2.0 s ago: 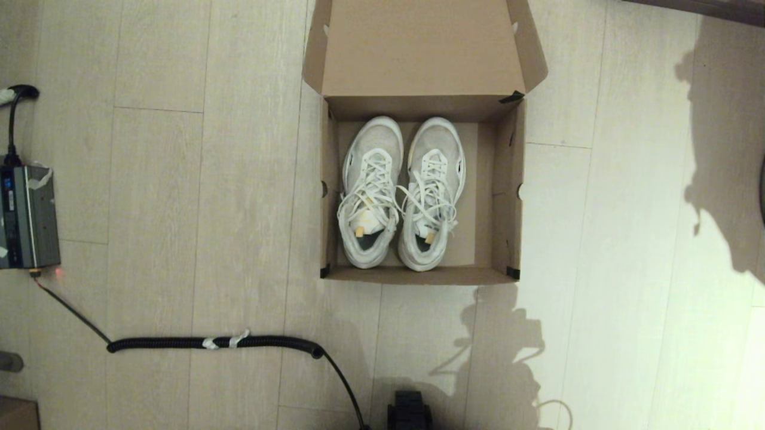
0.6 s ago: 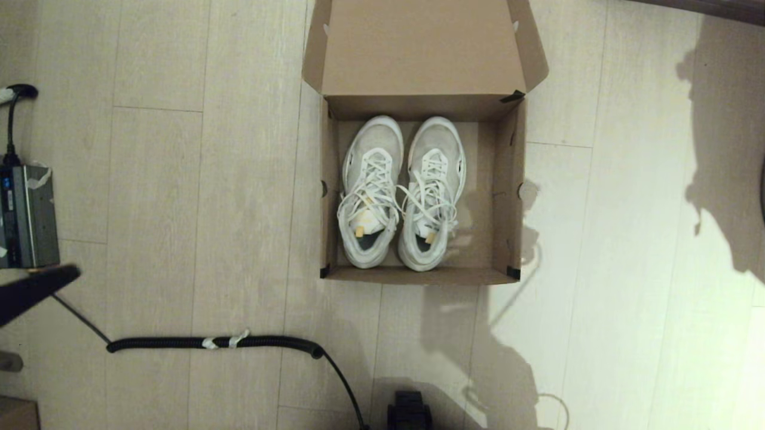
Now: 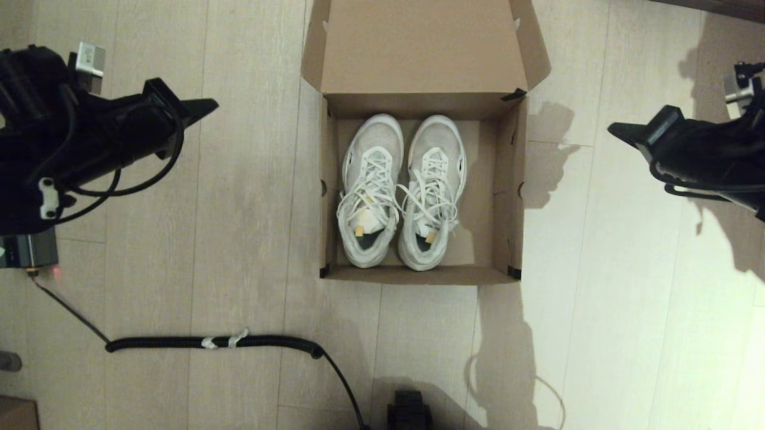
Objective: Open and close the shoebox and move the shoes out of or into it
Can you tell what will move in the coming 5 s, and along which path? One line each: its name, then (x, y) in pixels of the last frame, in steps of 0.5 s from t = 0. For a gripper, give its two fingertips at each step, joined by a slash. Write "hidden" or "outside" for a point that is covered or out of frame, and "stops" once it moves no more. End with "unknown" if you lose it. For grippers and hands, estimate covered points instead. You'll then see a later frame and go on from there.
brown cardboard shoebox: (423, 141) (423, 141) (423, 141) (425, 141) (428, 142) (428, 142) (428, 142) (428, 142) (428, 143) (431, 147) (434, 156)
white sneaker: (371, 192) (371, 192) (371, 192) (372, 191) (373, 190) (373, 190) (373, 190) (373, 190) (373, 191) (376, 201) (381, 222)
white sneaker: (433, 193) (433, 193) (433, 193) (434, 193) (435, 193) (435, 193) (435, 193) (435, 193) (435, 195) (437, 205) (442, 223)
robot's left gripper: (207, 113)/(207, 112) (256, 76)/(256, 75) (290, 77)/(290, 76) (291, 72)/(303, 68) (281, 87)/(306, 80) (285, 92)/(299, 89) (304, 98)/(305, 98) (309, 94)/(310, 94) (329, 93)/(330, 93) (341, 96)/(342, 96) (336, 134)/(337, 133)
robot's right gripper: (613, 128)/(614, 129) (600, 103)/(601, 104) (584, 83)/(585, 84) (578, 52)/(583, 68) (570, 43)/(580, 73) (568, 61)/(571, 70) (541, 81)/(542, 82) (536, 83)/(537, 85) (520, 97)/(521, 98) (516, 110)/(516, 111) (521, 114)/(521, 115)

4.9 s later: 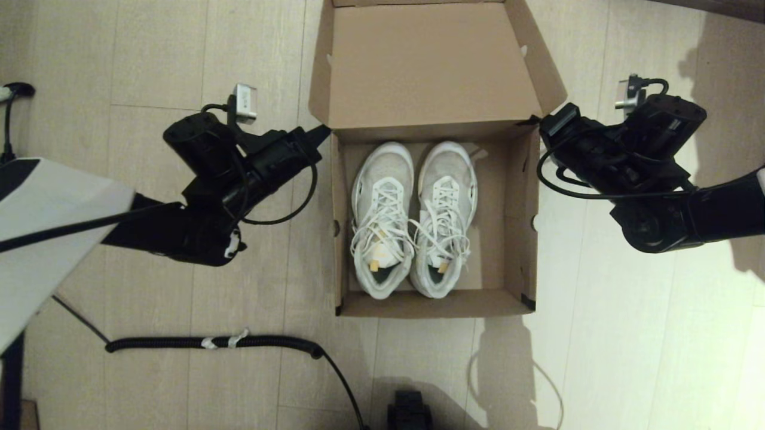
brown cardboard shoebox: (435, 154) (425, 165) (426, 192) (429, 224) (430, 227) (430, 227) (430, 227) (430, 227) (429, 226) (429, 220) (435, 205)
white sneaker: (382, 220) (369, 240) (374, 272) (380, 298) (380, 300) (380, 300) (380, 300) (380, 300) (380, 300) (379, 295) (380, 286)
white sneaker: (443, 220) (433, 242) (439, 270) (442, 298) (442, 300) (442, 300) (442, 300) (442, 300) (442, 300) (441, 296) (442, 287)
robot's left gripper: (338, 130)/(339, 130) (323, 151)/(324, 150) (320, 198)/(321, 198) (323, 238)/(324, 238) (304, 233)/(305, 233) (290, 182)/(291, 182) (292, 147)/(293, 146) (300, 131)/(300, 130) (324, 133)/(324, 132) (330, 125)/(330, 125) (330, 112)/(330, 111)
robot's right gripper: (521, 113)/(521, 114) (523, 145)/(524, 146) (525, 167)/(525, 167) (521, 203)/(522, 204) (542, 200)/(543, 201) (554, 171)/(554, 172) (546, 142)/(547, 143) (533, 140)/(533, 141) (515, 136)/(515, 137) (512, 132)/(512, 134) (517, 117)/(517, 119)

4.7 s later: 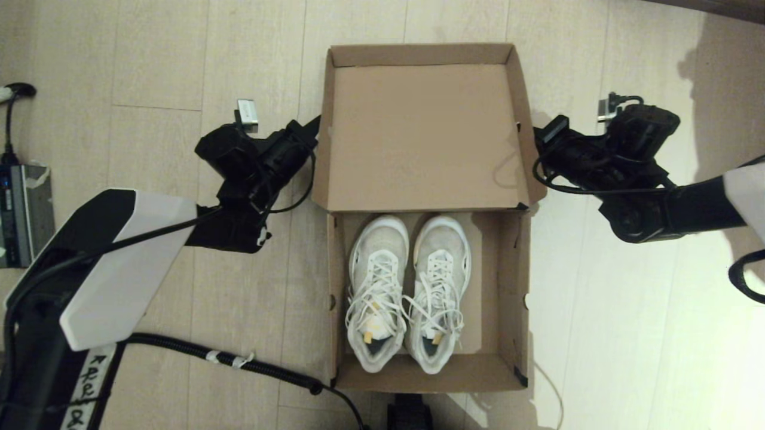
brown cardboard shoebox: (429, 217) (440, 194) (450, 171) (461, 149) (474, 142) (476, 144) (478, 159) (486, 173) (492, 193) (499, 245) (500, 299)
white sneaker: (378, 293) (383, 279) (388, 266) (392, 252) (396, 240) (398, 247) (397, 275) (397, 287) (402, 293) (415, 320) (416, 321)
white sneaker: (440, 294) (444, 281) (448, 268) (452, 255) (458, 244) (461, 253) (460, 280) (459, 292) (463, 296) (477, 320) (476, 321)
robot's left gripper: (329, 121)/(330, 120) (330, 104)/(331, 103) (329, 77)/(330, 76) (328, 55)/(329, 54) (323, 46)/(324, 44) (320, 96)/(321, 94) (351, 177)/(352, 176) (365, 184)/(366, 183) (371, 212)/(372, 212) (366, 252)/(367, 253) (365, 269)/(366, 270)
robot's right gripper: (512, 127)/(513, 129) (524, 106)/(524, 108) (547, 78)/(547, 79) (584, 57)/(584, 59) (630, 50)/(629, 53) (651, 94)/(650, 97) (630, 151)/(630, 153) (615, 157)/(614, 159) (603, 158)/(603, 160) (602, 193)/(602, 194) (599, 238)/(599, 239)

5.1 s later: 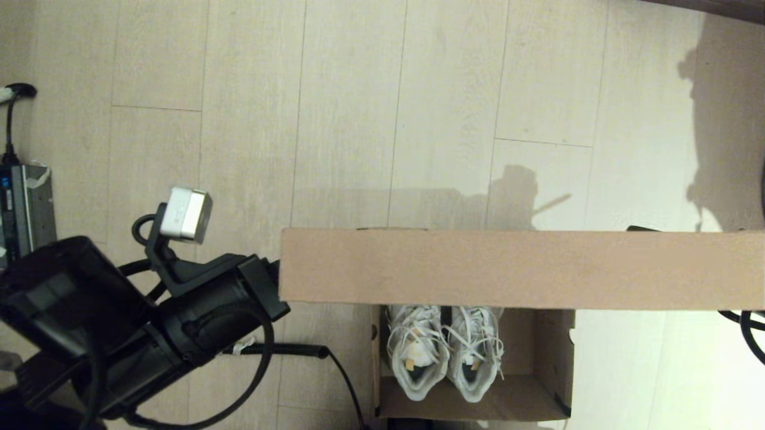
brown cardboard shoebox: (500, 306) (502, 317) (500, 322) (499, 326) (496, 329) (493, 320) (489, 271) (483, 212) (482, 218) (481, 223) (477, 264)
white sneaker: (416, 321) (418, 321) (422, 322) (426, 322) (431, 322) (432, 320) (410, 313) (391, 308) stops
white sneaker: (476, 321) (478, 325) (483, 330) (487, 336) (492, 342) (493, 346) (471, 328) (450, 314) stops
robot's left gripper: (366, 270)/(367, 270) (370, 274)/(371, 274) (371, 274)/(373, 275) (371, 270)/(373, 270) (373, 261)/(375, 261) (376, 231)/(378, 231) (355, 186)/(356, 186) (332, 128)/(333, 127) (338, 112)/(339, 112) (324, 117)/(325, 116) (322, 167)/(323, 166)
robot's right gripper: (598, 244)/(599, 244) (612, 261)/(613, 262) (622, 262)/(622, 263) (638, 260)/(639, 261) (665, 315)/(664, 315) (663, 329)/(663, 329) (643, 260)/(643, 260) (614, 173)/(615, 174) (604, 164)/(604, 165) (642, 169)/(642, 171) (675, 193)/(675, 194)

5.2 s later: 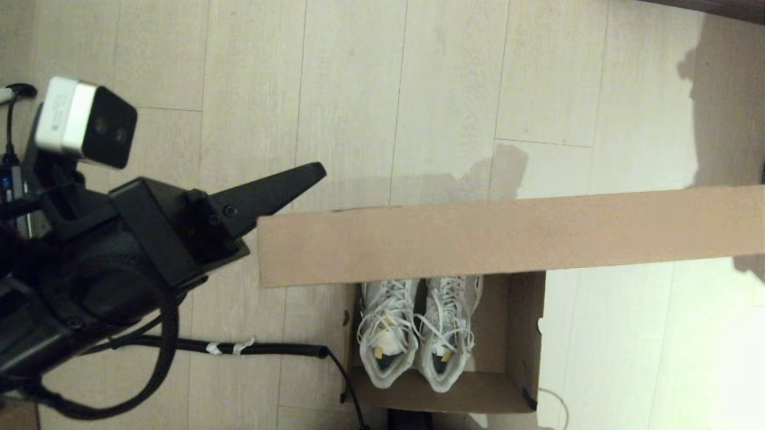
brown cardboard shoebox: (476, 279) (471, 335) (451, 336) (452, 337) (452, 337) (450, 337) (443, 332) (432, 293) (428, 244) (430, 217) (430, 214)
robot's left gripper: (322, 185)/(323, 185) (302, 258)/(302, 258) (288, 287)/(289, 288) (268, 304)/(269, 304) (318, 280)/(319, 281) (327, 281)/(329, 281) (330, 266)/(331, 266) (334, 219)/(336, 219) (334, 170)/(336, 169) (318, 136)/(320, 136) (279, 132)/(280, 131)
robot's right gripper: (691, 198)/(691, 199) (763, 247)/(762, 248) (744, 257)/(744, 258) (641, 262)/(642, 263) (597, 281)/(599, 282) (550, 286)/(552, 287) (525, 283)/(526, 284) (511, 236)/(512, 237) (512, 192)/(513, 193) (534, 163)/(535, 164) (570, 146)/(571, 147)

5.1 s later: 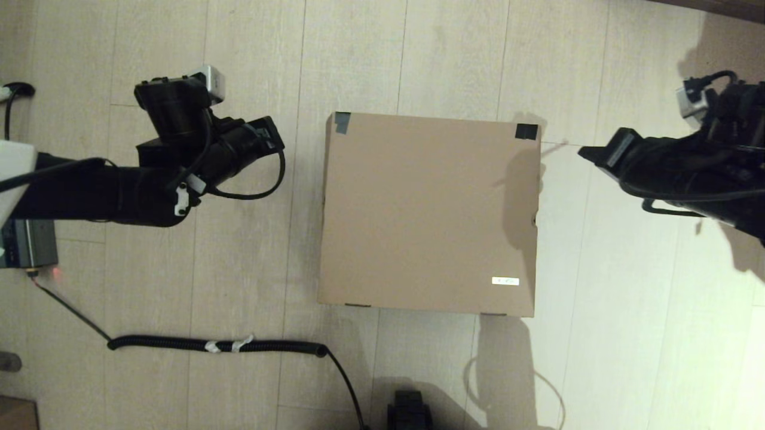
robot's left gripper: (271, 132)/(273, 132) (261, 157)/(262, 156) (312, 164)/(314, 163) (269, 194)/(271, 194) (106, 221)/(108, 220) (90, 200)/(93, 200) (198, 197)/(200, 197) (230, 262)/(232, 262) (226, 246)/(228, 245) (310, 268)/(311, 268) (335, 279)/(337, 279)
robot's right gripper: (579, 152)/(581, 153) (581, 200)/(582, 201) (552, 227)/(553, 228) (595, 250)/(596, 251) (723, 281)/(724, 282) (719, 281)/(720, 282) (618, 257)/(618, 258) (587, 292)/(588, 293) (603, 288)/(604, 289) (562, 302)/(563, 303) (529, 291)/(530, 292)

